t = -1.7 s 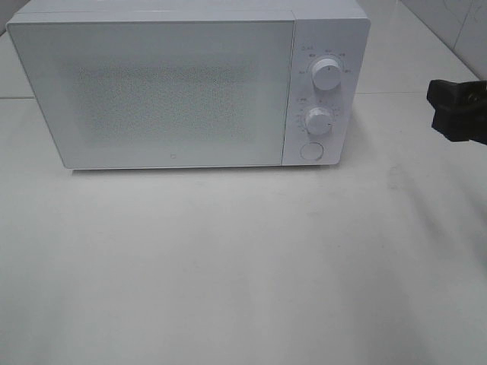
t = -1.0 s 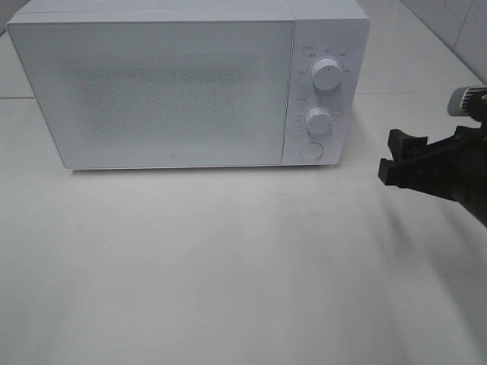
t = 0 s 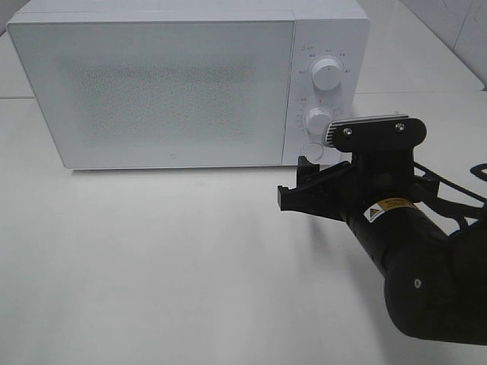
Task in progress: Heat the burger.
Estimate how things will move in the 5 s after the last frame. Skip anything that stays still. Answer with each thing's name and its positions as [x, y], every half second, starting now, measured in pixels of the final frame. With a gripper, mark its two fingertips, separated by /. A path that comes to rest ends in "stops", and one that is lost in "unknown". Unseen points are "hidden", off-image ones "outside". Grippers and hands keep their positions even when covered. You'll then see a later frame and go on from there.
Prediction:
white microwave door: [161, 94] [161, 94] [161, 94] [161, 94] [161, 94] [161, 94] [161, 94] [161, 94] [161, 94] [161, 99] [150, 124]
right gripper: [301, 160]/[308, 160] [310, 153]/[316, 155] [322, 159]/[324, 164] [322, 172]/[322, 178] [315, 169]/[315, 175] [306, 157]/[306, 162] [303, 154]/[303, 159] [305, 152]/[305, 157] [309, 150]/[309, 155] stops

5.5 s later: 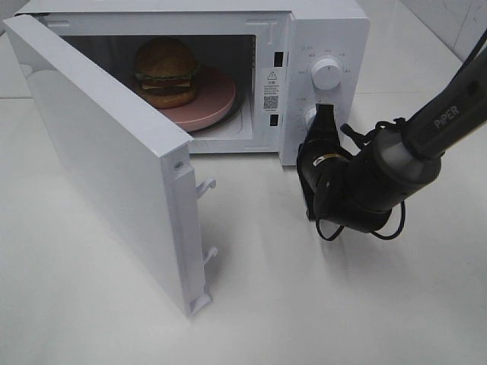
right gripper: [310, 148]/[310, 153] [314, 144]/[314, 150] [310, 166]/[312, 171] [307, 188]/[310, 192] [324, 234]/[328, 238] [346, 257]/[350, 261] [366, 246]/[371, 251] [364, 231]/[370, 240] [347, 197]/[361, 211] [307, 160]/[319, 187] [273, 145]/[283, 173]

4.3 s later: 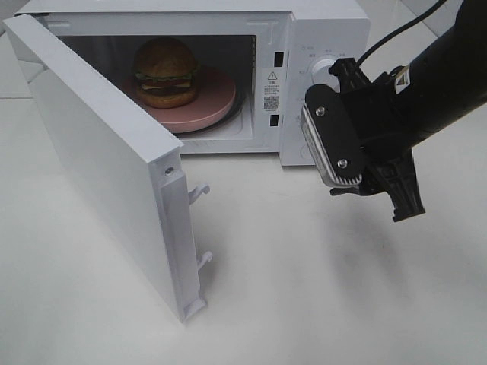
pink plate: [177, 97] [177, 97] [177, 97] [177, 97] [177, 97] [177, 97] [177, 97] [177, 97] [178, 99] [173, 107] [178, 109]
burger: [166, 73] [166, 73] [166, 73] [166, 73] [166, 73] [166, 73] [166, 73] [167, 73] [167, 75] [162, 82] [166, 81]
right gripper: [321, 167]/[333, 192] [287, 151]/[297, 178] [253, 136]/[261, 164] [218, 120]/[225, 150] [205, 117]/[212, 149] [191, 115]/[198, 148] [183, 117]/[188, 142] [181, 122]/[184, 134] [182, 125]/[184, 134] [184, 133]/[186, 141] [198, 134]/[200, 142]

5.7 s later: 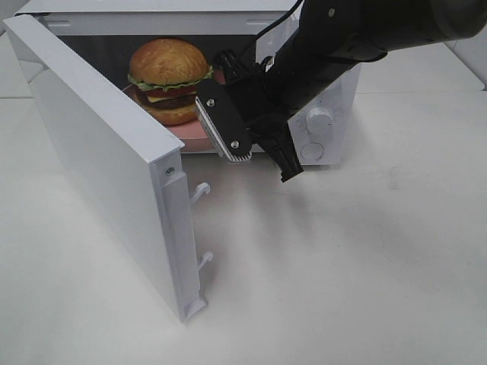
pink plate: [185, 111] [217, 132] [249, 152] [295, 169] [352, 183] [413, 179] [484, 158] [485, 131] hidden hidden hidden
burger: [170, 82] [202, 99] [234, 115] [277, 124] [328, 129] [394, 123] [470, 109] hidden hidden hidden hidden
right gripper: [216, 138]/[218, 146] [253, 165]/[257, 176] [290, 192]/[296, 205] [336, 218]/[344, 234] [389, 243]/[396, 262] [450, 241]/[458, 261] outside outside outside outside [479, 255]/[484, 268]

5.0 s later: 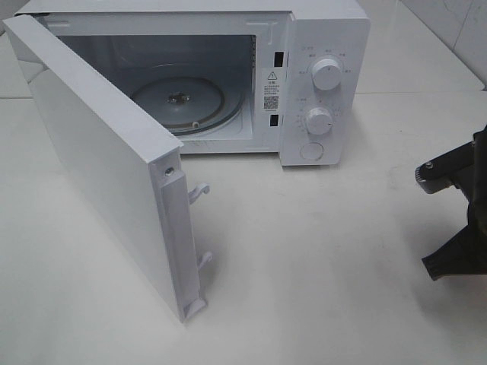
right gripper: [479, 255]/[484, 268] [473, 266]/[475, 280] [469, 265]/[470, 288] [453, 259]/[456, 289] [447, 263]/[453, 287] [458, 274]/[468, 292] [470, 280]/[482, 300] outside outside outside outside

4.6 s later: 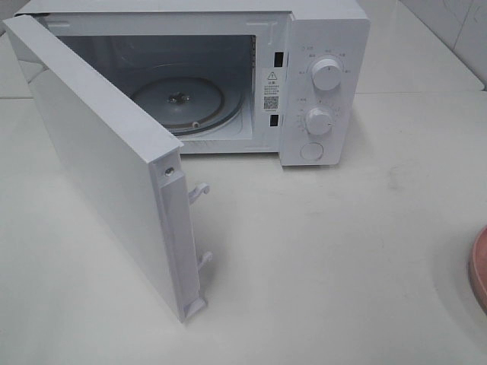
white microwave door: [107, 159] [107, 159] [107, 159] [107, 159] [107, 159] [107, 159] [107, 159] [107, 159] [107, 159] [134, 137] [156, 113]
left gripper: outside outside outside outside outside outside outside outside [44, 125]/[51, 129] [111, 104]/[118, 107] [175, 77]/[182, 78]

